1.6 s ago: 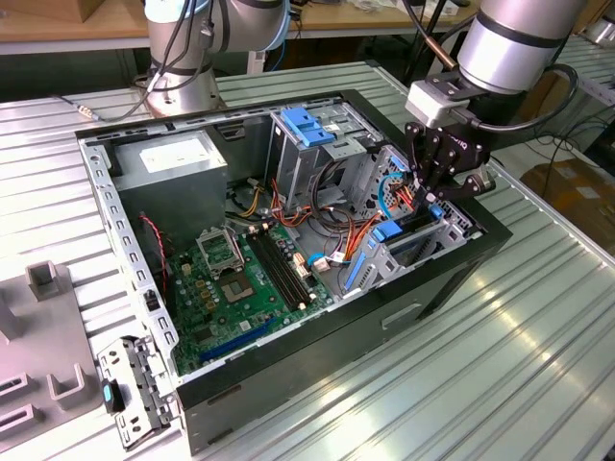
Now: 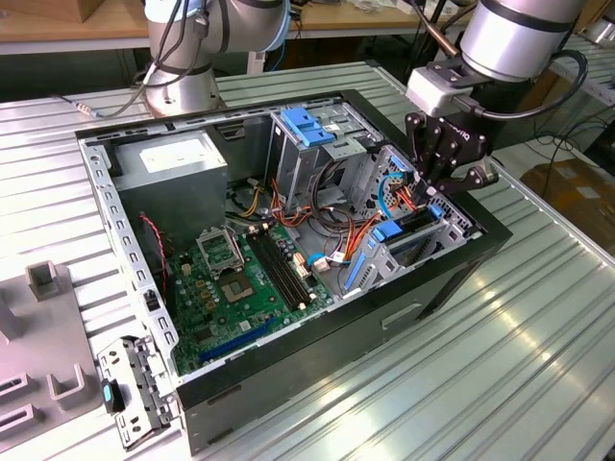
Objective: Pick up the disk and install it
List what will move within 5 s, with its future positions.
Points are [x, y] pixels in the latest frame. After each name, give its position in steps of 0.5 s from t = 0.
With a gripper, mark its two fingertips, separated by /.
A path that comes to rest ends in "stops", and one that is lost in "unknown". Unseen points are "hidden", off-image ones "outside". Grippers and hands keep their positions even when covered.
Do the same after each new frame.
gripper: [423, 199]/[423, 199] [417, 201]/[417, 202] [416, 200]/[416, 201] [418, 195]/[419, 196] [422, 189]/[422, 189] [416, 179]/[416, 179] [413, 173]/[413, 173] [413, 173]/[414, 173] [415, 171]/[415, 171] [411, 167]/[411, 168] [407, 170]/[408, 171]

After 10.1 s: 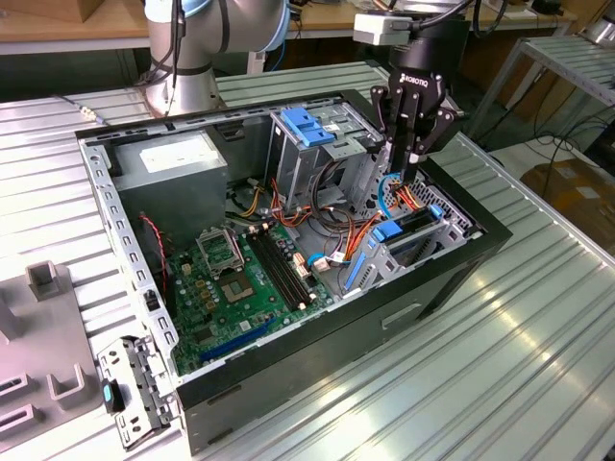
gripper: [399, 171]/[411, 178] [401, 171]/[413, 177] [401, 172]/[412, 177] [406, 176]/[410, 177] [412, 182]/[416, 183] [414, 185]/[417, 187] [417, 191]/[420, 193] stops

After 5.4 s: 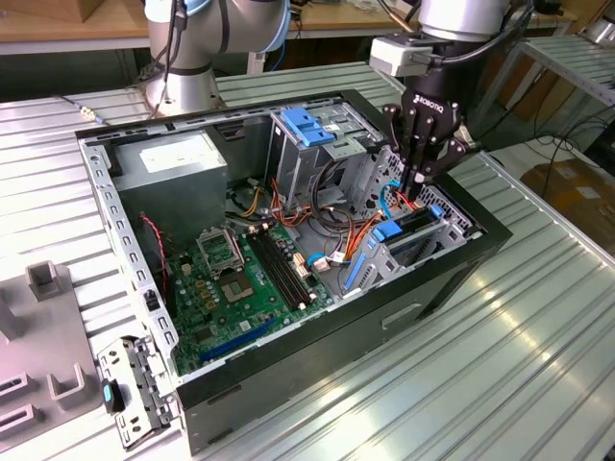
gripper: [411, 190]/[414, 193] [406, 190]/[410, 193] [406, 191]/[409, 194] [410, 199]/[413, 202] [411, 201]/[414, 204] [411, 201]/[414, 204] [411, 201]/[414, 204] [412, 201]/[415, 204] [413, 204]/[416, 207] stops

